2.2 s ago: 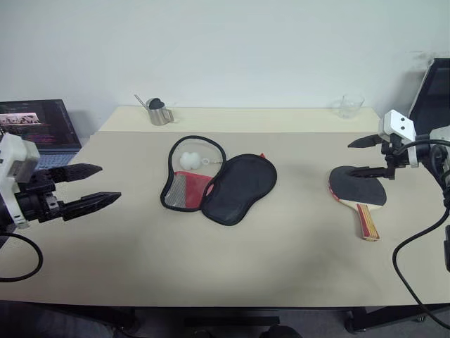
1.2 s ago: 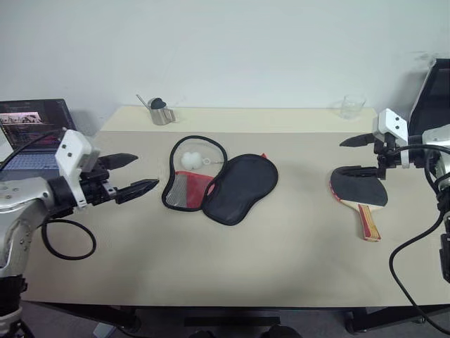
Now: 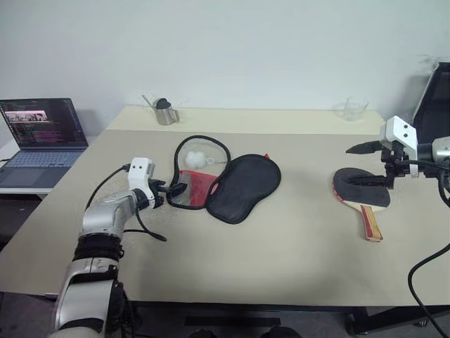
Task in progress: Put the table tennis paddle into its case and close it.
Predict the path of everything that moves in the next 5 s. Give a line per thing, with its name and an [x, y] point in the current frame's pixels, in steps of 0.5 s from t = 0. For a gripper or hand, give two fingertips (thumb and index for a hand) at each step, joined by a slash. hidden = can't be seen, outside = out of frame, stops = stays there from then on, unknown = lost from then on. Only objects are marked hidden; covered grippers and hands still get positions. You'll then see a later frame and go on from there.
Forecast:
red and black paddle case: [222, 180] [233, 178] [246, 175] [249, 174] [243, 171] [244, 170] [247, 173] stops
white plush zipper charm: [195, 161] [203, 159] [213, 157] [221, 157] stops
left gripper: [167, 183]/[187, 185] [184, 186]/[196, 187] [201, 188]/[206, 190] [207, 188]/[210, 190] [202, 187]/[205, 188] [206, 189]/[209, 190] [208, 193]/[215, 195] [196, 191]/[210, 201] [212, 178]/[223, 193] [233, 170]/[242, 189] [245, 172]/[254, 191]
right gripper: [345, 152]/[346, 181] [347, 152]/[347, 180] [348, 154]/[348, 182] [349, 155]/[349, 184] [349, 154]/[349, 183] [347, 152]/[347, 181] [345, 155]/[345, 184] [345, 160]/[345, 187] [373, 164]/[358, 180] [390, 179]/[363, 186] [380, 205]/[354, 209]

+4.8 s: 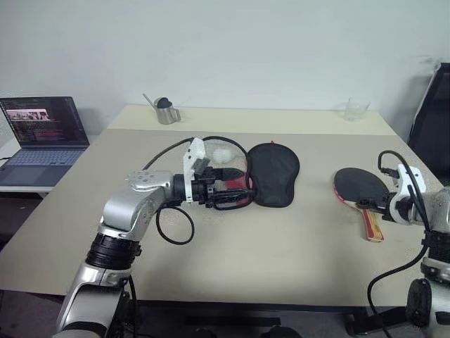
table tennis paddle: [361, 196] [361, 196] [353, 186] [312, 153] [268, 153] [268, 157] [269, 161] [267, 163] stops
white plush zipper charm: [222, 157] [222, 157] [217, 155] stops
left gripper: [244, 173]/[253, 192] [247, 171]/[255, 189] [241, 168]/[249, 186] [216, 164]/[225, 180] [194, 169]/[204, 184] [191, 171]/[202, 186] [188, 173]/[200, 188] stops
right gripper: [383, 199]/[356, 204] [376, 213]/[352, 216] [361, 204]/[350, 204] [323, 169]/[312, 171] [280, 169]/[270, 170] [280, 173]/[270, 174] [281, 177]/[270, 178] [278, 180]/[268, 182] [276, 181]/[266, 182] [273, 181]/[264, 183] [271, 182]/[262, 183]

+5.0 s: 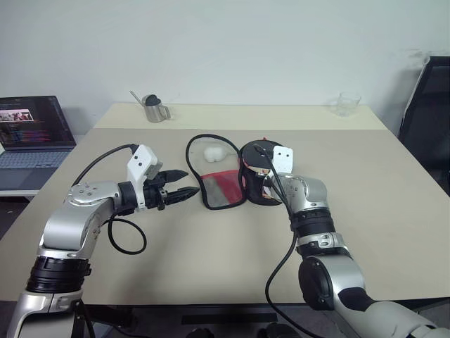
red and black paddle case: [240, 172] [240, 172] [241, 172] [245, 171] [245, 171] [262, 165] [266, 169] stops
left gripper: [188, 174]/[200, 189] [190, 173]/[201, 189] [189, 171]/[201, 186] [183, 167]/[196, 178] [189, 176]/[203, 183] [224, 146]/[238, 153] [245, 152]/[259, 163] [220, 154]/[230, 170] [198, 165]/[209, 182] [193, 165]/[204, 183] [191, 165]/[202, 182]
right gripper: [271, 182]/[262, 183] [273, 181]/[255, 182] [280, 175]/[256, 176] [307, 156]/[282, 161] [318, 168]/[299, 182] [327, 161]/[305, 173] [335, 160]/[311, 166] [301, 183]/[281, 179] [285, 190]/[270, 182] [271, 192]/[265, 187] [271, 187]/[267, 183]

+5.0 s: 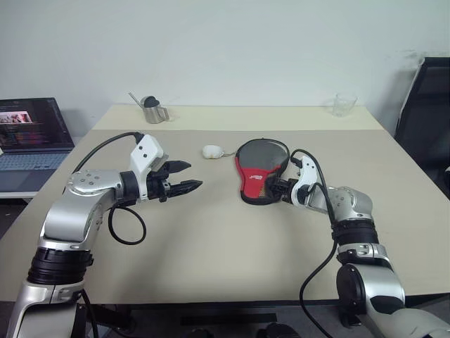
red and black paddle case: [262, 170] [271, 186] [274, 209] [270, 231] [269, 239] [266, 242] [269, 242] [267, 243] stops
table tennis paddle: [262, 166] [270, 182] [273, 204] [269, 224] [268, 232] [267, 234] [269, 235] [267, 235] stops
white plush zipper charm: [212, 152] [222, 153] [233, 164] [236, 176] [236, 181] stops
left gripper: [191, 165]/[202, 182] [195, 167]/[207, 183] [203, 166]/[214, 183] [205, 168]/[214, 184] [203, 167]/[213, 183] [204, 167]/[214, 183] [203, 167]/[213, 183] [192, 156]/[205, 170] [178, 154]/[193, 165] [202, 167]/[217, 175] [225, 176]/[239, 185]
right gripper: [271, 187]/[267, 183] [282, 206]/[278, 201] [287, 231]/[283, 225] [283, 257]/[279, 251] [283, 266]/[279, 261] [282, 264]/[274, 273] [309, 248]/[297, 265] [309, 180]/[295, 197] [266, 204]/[250, 218] [254, 201]/[237, 214] [253, 201]/[235, 214]

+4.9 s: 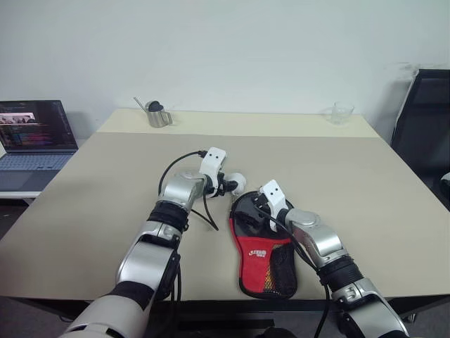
red and black paddle case: [265, 243] [265, 243] [267, 244] [267, 244] [268, 244] [269, 244] [269, 244] [271, 245] [272, 246] stops
table tennis paddle: [265, 235] [265, 235] [267, 236] [267, 236] [268, 236] [269, 237] [269, 237] [271, 237] [272, 238] stops
white VR controller: hidden hidden hidden hidden [10, 143] [22, 154] [34, 136] [48, 124] [63, 154] [72, 192] [68, 219]
left gripper: [224, 175]/[238, 184] [229, 177]/[246, 186] [236, 185]/[244, 188] [236, 184]/[242, 186] [242, 182]/[246, 183] [253, 186]/[257, 187] [249, 183]/[253, 184] [252, 179]/[256, 180] [270, 186]/[274, 187] [277, 192]/[282, 193] [280, 193]/[284, 195]
right gripper: [252, 201]/[235, 214] [253, 201]/[236, 214] [255, 205]/[237, 219] [255, 206]/[237, 220] [257, 207]/[239, 222] [258, 208]/[241, 223] [259, 208]/[241, 223] [261, 210]/[243, 224] [263, 211]/[245, 226] stops
human hand: outside outside outside outside outside [14, 160]/[23, 136] [34, 143]/[36, 118] [50, 135]/[56, 105] [60, 173]/[82, 140] [58, 217]/[100, 185] [50, 250]/[99, 215]

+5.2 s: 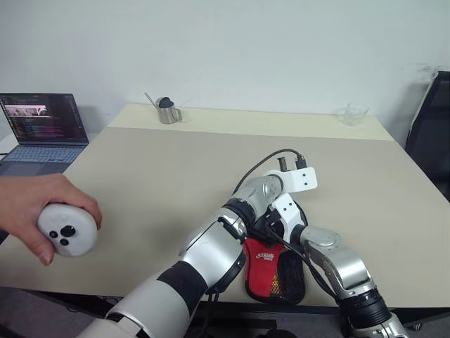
white VR controller: [67, 230] [66, 227] [46, 196] [25, 164] [8, 139] hidden hidden hidden hidden hidden hidden
left gripper: [281, 194]/[285, 195] [278, 186]/[285, 197] [269, 176]/[282, 198] [264, 170]/[279, 193] [260, 163]/[277, 184] [249, 150]/[267, 162] [221, 139]/[236, 153] [225, 154]/[239, 170] [230, 169]/[242, 187] [248, 182]/[260, 200] [271, 184]/[286, 202]
right gripper: [265, 213]/[247, 229] [265, 214]/[247, 230] [263, 214]/[246, 229] [261, 214]/[243, 229] [260, 213]/[241, 228] [260, 213]/[240, 228] [262, 214]/[244, 229] [284, 203]/[269, 222] [306, 192]/[294, 214] [315, 183]/[305, 207] [314, 182]/[303, 205]
human hand: [47, 263]/[99, 227] [42, 260]/[115, 213] [25, 218]/[91, 184] [10, 186]/[66, 157] [0, 162]/[48, 133] outside outside outside outside outside outside

